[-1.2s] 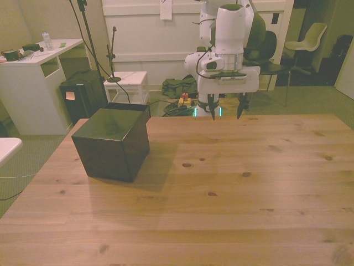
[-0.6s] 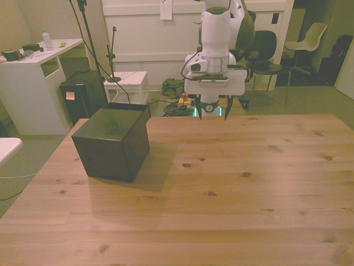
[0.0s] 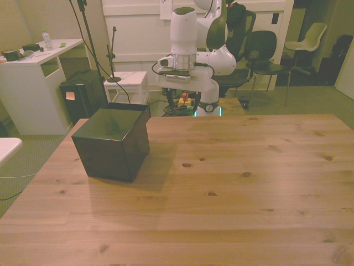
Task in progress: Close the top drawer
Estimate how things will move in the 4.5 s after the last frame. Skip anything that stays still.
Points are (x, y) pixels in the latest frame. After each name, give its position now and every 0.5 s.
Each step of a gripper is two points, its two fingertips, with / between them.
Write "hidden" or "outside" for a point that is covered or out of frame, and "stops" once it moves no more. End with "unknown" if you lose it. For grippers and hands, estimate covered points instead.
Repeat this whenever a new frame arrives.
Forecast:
robot gripper: (171, 113)/(194, 115) (157, 112)/(179, 115) (146, 112)/(168, 115) (144, 114)/(164, 117) (151, 116)/(162, 118) (151, 111)/(154, 112) (142, 108)/(144, 108) (136, 109)/(137, 109) (130, 112)/(132, 112) (124, 114)/(126, 114)

